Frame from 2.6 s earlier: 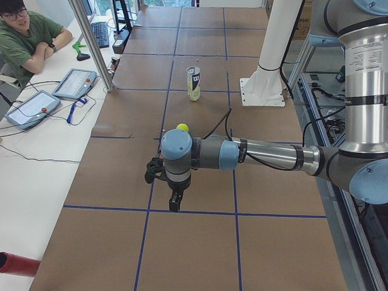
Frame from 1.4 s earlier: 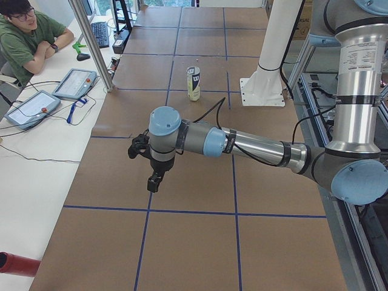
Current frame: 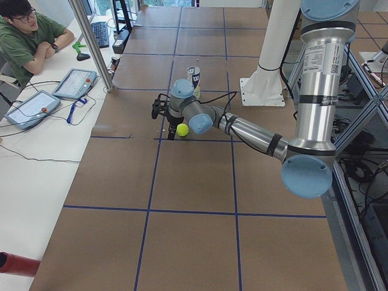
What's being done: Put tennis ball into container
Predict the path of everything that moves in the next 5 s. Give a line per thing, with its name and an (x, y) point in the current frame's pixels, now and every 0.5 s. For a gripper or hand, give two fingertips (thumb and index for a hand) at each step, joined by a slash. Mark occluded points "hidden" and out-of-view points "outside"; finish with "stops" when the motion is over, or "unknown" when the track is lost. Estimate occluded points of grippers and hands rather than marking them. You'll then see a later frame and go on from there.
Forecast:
yellow tennis ball: (182, 130) (182, 130) (182, 130) (182, 130) (182, 130) (183, 115) (184, 93) (185, 70) (188, 69) (191, 70) (193, 71)
black gripper: (170, 140)/(172, 135) (174, 138)/(176, 133) (178, 136)/(180, 130) (180, 135)/(182, 129) (182, 135)/(183, 128) (184, 121)/(185, 114) (185, 98)/(186, 92) (187, 76)/(187, 69) (189, 73)/(189, 67) (191, 71)/(192, 66) (193, 70)/(193, 66)

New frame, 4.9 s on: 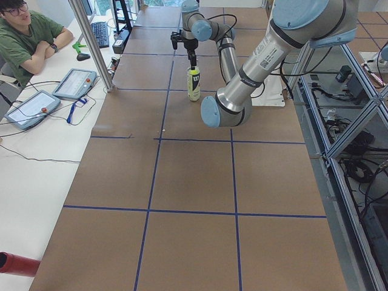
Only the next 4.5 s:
black gripper: (193, 70)/(193, 65) (192, 71)/(193, 67) (177, 105)/(178, 100) (160, 142)/(163, 136) (148, 175)/(151, 168) (156, 188)/(159, 181) (165, 201)/(168, 194) (168, 208)/(171, 201) stops
hand on the left: (45, 43)/(50, 45) (45, 43)/(50, 45) (46, 43)/(50, 45) (46, 43)/(50, 45) (46, 43)/(50, 45) (46, 43)/(50, 45) (46, 43)/(50, 45) (44, 42)/(46, 44) (41, 40)/(38, 42) (70, 42)/(74, 45)

